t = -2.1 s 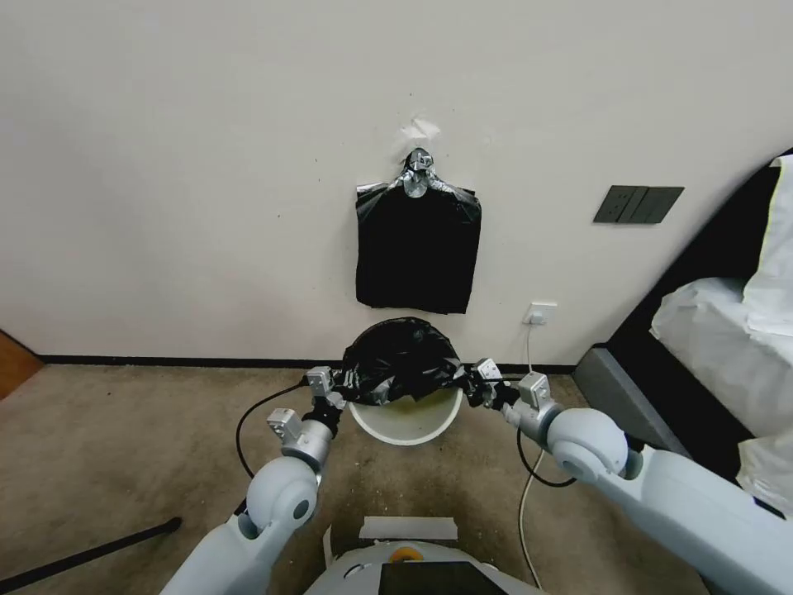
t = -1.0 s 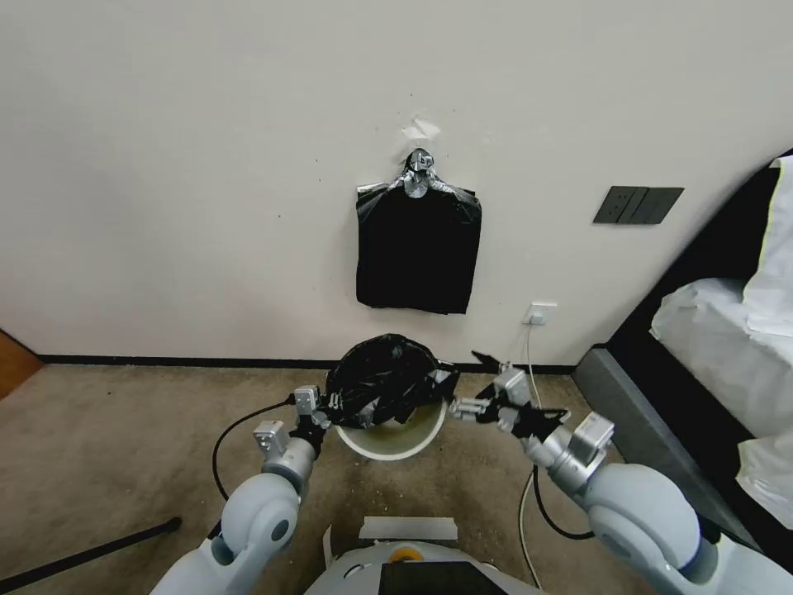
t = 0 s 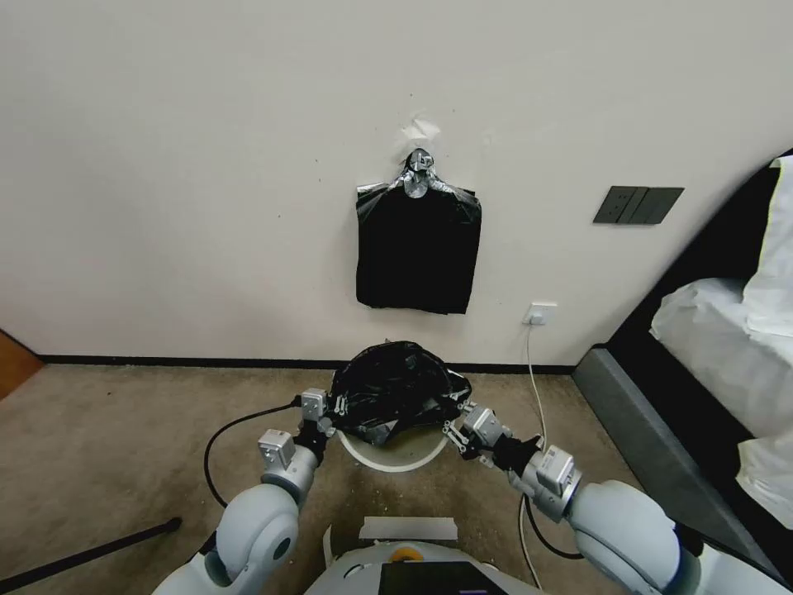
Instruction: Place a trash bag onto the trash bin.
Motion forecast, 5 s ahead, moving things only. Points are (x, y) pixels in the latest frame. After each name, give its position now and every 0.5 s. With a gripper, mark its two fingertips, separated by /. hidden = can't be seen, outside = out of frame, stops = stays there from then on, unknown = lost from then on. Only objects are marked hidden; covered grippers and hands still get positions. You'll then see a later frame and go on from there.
black trash bag: (398, 393) (392, 392) (387, 397) (388, 403) (384, 397) (373, 385) (392, 396) (407, 408) (410, 411) (413, 412) (417, 414)
white trash bin: (393, 409) (390, 401) (386, 395) (388, 398) (384, 398) (373, 388) (392, 397) (407, 410) (410, 412) (413, 413) (417, 414)
robot's left gripper: (348, 381)/(349, 381) (342, 380)/(343, 380) (336, 377)/(338, 377) (343, 385)/(344, 384) (343, 396)/(344, 396) (325, 378)/(326, 377) (346, 381)/(347, 381) (362, 389)/(363, 389) (364, 389)/(365, 389) stops
robot's right gripper: (432, 399)/(425, 407) (425, 421)/(425, 421) (415, 447)/(415, 447) (412, 467)/(412, 467) (429, 451)/(427, 454) (440, 439)/(420, 464) (417, 423)/(407, 431) (400, 413)/(399, 413) (390, 413)/(390, 413) (402, 404)/(402, 404) (411, 402)/(411, 402)

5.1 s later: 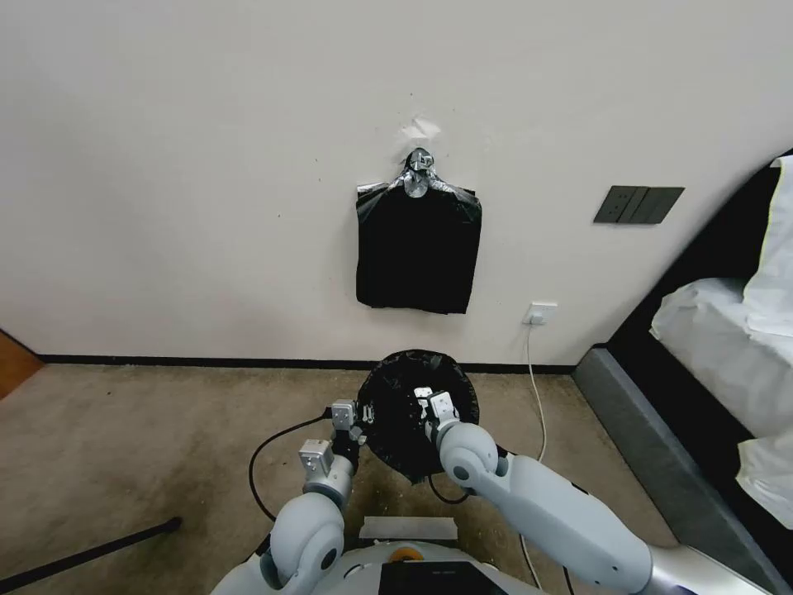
black trash bag: (418, 414) (420, 418) (421, 418) (422, 419) (424, 420) (428, 423) (421, 424) (406, 423) (401, 429) (400, 436) (399, 435)
white trash bin: (418, 414) (420, 416) (421, 417) (422, 417) (424, 419) (427, 422) (419, 422) (405, 421) (400, 429) (399, 436) (398, 437)
robot's left gripper: (371, 392)/(372, 392) (372, 394)/(373, 394) (371, 393)/(372, 393) (374, 394)/(375, 394) (374, 393)/(375, 392) (379, 395)/(380, 395) (373, 395)/(374, 395) (361, 408)/(363, 407) (360, 423)/(361, 423) (358, 429)/(359, 429) (344, 418)/(363, 412)
robot's right gripper: (411, 402)/(411, 402) (405, 404)/(405, 404) (408, 405)/(408, 405) (408, 404)/(408, 404) (411, 404)/(411, 404) (409, 404)/(409, 404) (407, 403)/(406, 403) (421, 403)/(402, 413) (452, 418)/(414, 436) (452, 417)/(415, 434) (465, 397)/(426, 406)

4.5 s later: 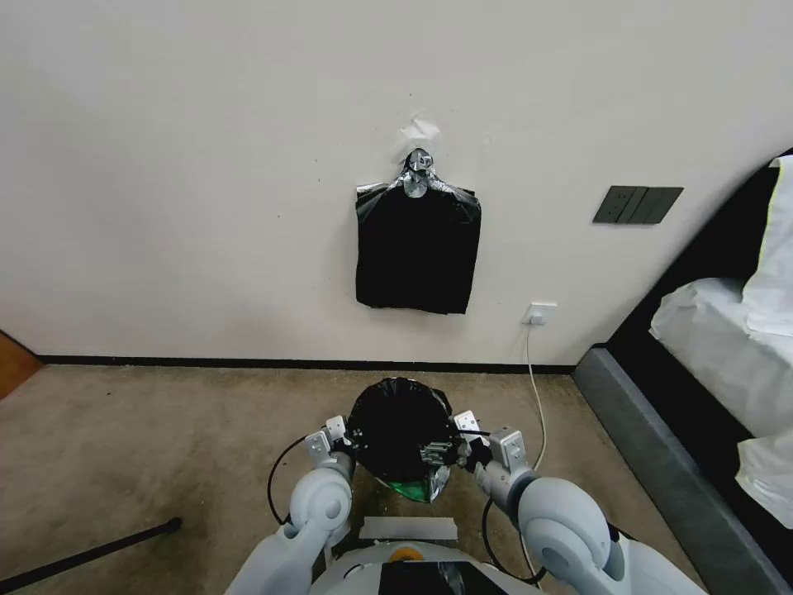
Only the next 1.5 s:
robot's left gripper: (358, 429)/(359, 429) (344, 418)/(363, 412) (278, 407)/(324, 409) (270, 409)/(317, 411)
robot's right gripper: (452, 417)/(415, 434) (465, 397)/(426, 406) (527, 407)/(482, 407) (533, 407)/(487, 406)

